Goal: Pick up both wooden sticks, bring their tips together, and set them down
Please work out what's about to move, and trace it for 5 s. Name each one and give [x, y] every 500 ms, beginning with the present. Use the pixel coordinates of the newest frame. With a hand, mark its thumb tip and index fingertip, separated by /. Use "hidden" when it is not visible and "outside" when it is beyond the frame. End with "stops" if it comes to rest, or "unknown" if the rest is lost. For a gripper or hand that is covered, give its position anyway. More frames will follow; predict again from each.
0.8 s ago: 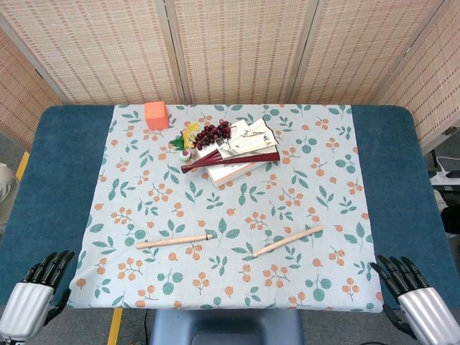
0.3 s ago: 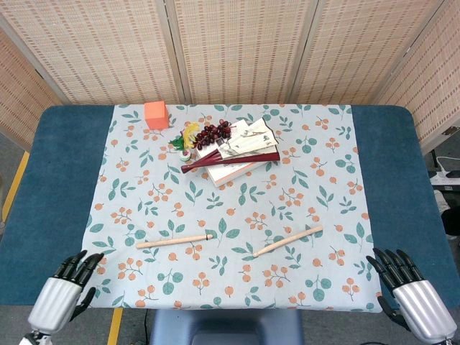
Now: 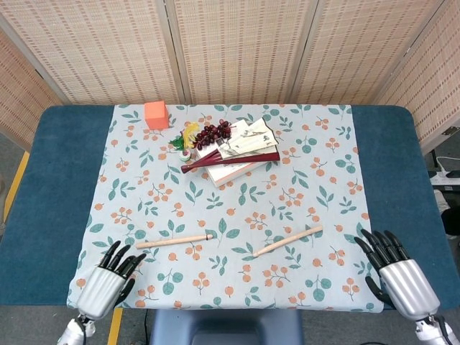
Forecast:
wooden drumstick with dark mark: [175, 241] [175, 241] [173, 241] [170, 241] [168, 238] [164, 236] [157, 234] [155, 235] [158, 231] [177, 225] [194, 229]
plain wooden drumstick: [288, 241] [288, 241] [288, 241] [288, 241] [288, 241] [288, 241] [288, 241] [291, 244] [278, 243] [252, 236] [242, 232]
left robot hand: [133, 280]/[145, 254] [149, 266]/[160, 244] [159, 255]/[168, 238] [159, 251]/[165, 236] [157, 246]/[161, 233] [152, 243]/[156, 232] [146, 241]/[149, 230] [144, 241]/[148, 231] [148, 238]/[151, 228] [169, 234]/[171, 223] [185, 240]/[187, 228]
right robot hand: [367, 277]/[354, 238] [364, 268]/[352, 230] [362, 264]/[350, 226] [362, 264]/[349, 227] [348, 259]/[334, 227] [318, 247]/[303, 228] [302, 241]/[293, 229] [303, 243]/[296, 231] [290, 244]/[286, 231] [265, 239]/[262, 227] [255, 235]/[252, 223]

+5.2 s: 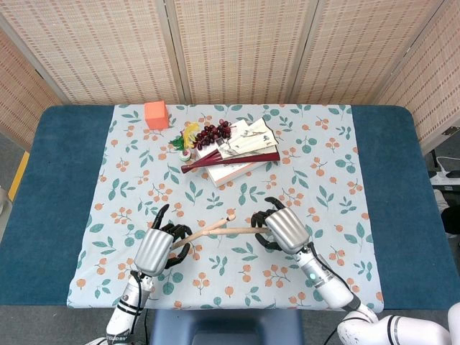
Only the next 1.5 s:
wooden drumstick with dark mark: [198, 234] [183, 226] [171, 233] [171, 238]
plain wooden drumstick: [243, 231] [264, 233] [284, 228] [293, 226]
left robot hand: [188, 244]/[190, 232] [172, 235]/[174, 224] [159, 235]/[165, 227] [151, 239]/[156, 216]
right robot hand: [256, 234]/[253, 221] [280, 234]/[275, 222] [297, 234]/[286, 216] [334, 245]/[320, 215]

